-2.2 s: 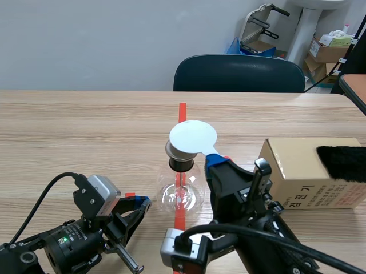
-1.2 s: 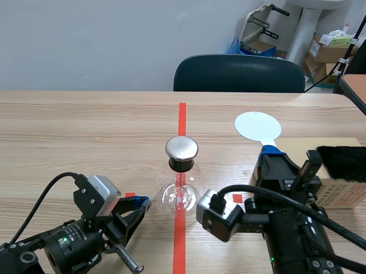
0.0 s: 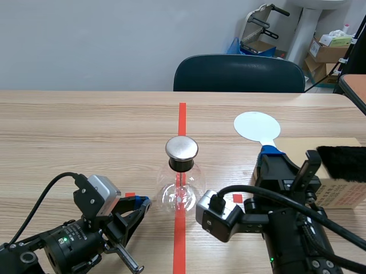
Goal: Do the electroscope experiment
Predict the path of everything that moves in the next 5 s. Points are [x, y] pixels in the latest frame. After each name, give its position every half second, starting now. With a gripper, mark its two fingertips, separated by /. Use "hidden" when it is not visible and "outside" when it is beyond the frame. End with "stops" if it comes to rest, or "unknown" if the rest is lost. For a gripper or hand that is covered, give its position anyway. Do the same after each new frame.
white paddle with red-taped handle: [260, 133] [256, 133] [266, 138] [276, 143] [303, 146] [310, 160] [307, 164] [301, 165] [302, 167] [306, 168] [307, 168]
robot's left gripper: [150, 202]/[150, 202] [150, 202]/[150, 202] [147, 203]/[147, 203] [118, 203]/[128, 215] [94, 203]/[102, 220] [51, 214]/[54, 237] [14, 238]/[11, 266] [7, 237]/[3, 266] [6, 238]/[3, 267] outside outside
robot's right gripper: [265, 156]/[265, 155] [261, 156]/[261, 155] [261, 156]/[261, 155] [280, 162]/[280, 161] [312, 179]/[312, 178] [316, 185]/[317, 185] [318, 184]/[318, 183] [306, 184]/[306, 183] [309, 185]/[309, 185] [301, 197]/[321, 173] [296, 203]/[327, 164]

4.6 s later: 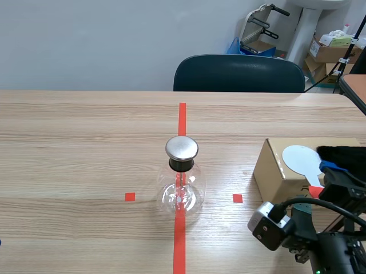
robot's left gripper: outside outside outside outside outside outside outside outside outside outside [2, 233]/outside
robot's right gripper: [299, 200]/[324, 169] [296, 203]/[327, 164] [296, 203]/[327, 164] [296, 203]/[327, 164] [296, 203]/[327, 164] [296, 203]/[327, 164] [296, 203]/[327, 164] [296, 203]/[327, 164] [295, 203]/[327, 164] [295, 203]/[327, 164] [306, 220]/[344, 180]

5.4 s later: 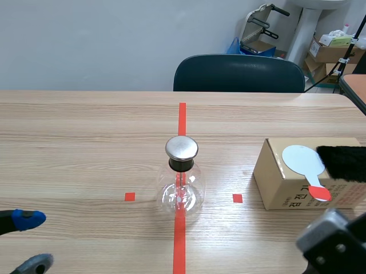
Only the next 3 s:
robot's left gripper: [44, 223]/[50, 255] [69, 189]/[77, 213] [59, 180]/[70, 205] [44, 150]/[62, 168] [13, 111]/[37, 125] [10, 104]/[35, 117] [11, 124]/[35, 138]
robot's right gripper: [320, 223]/outside [310, 193]/outside [274, 226]/[315, 164] [277, 232]/[315, 168] [279, 235]/[316, 172] stops

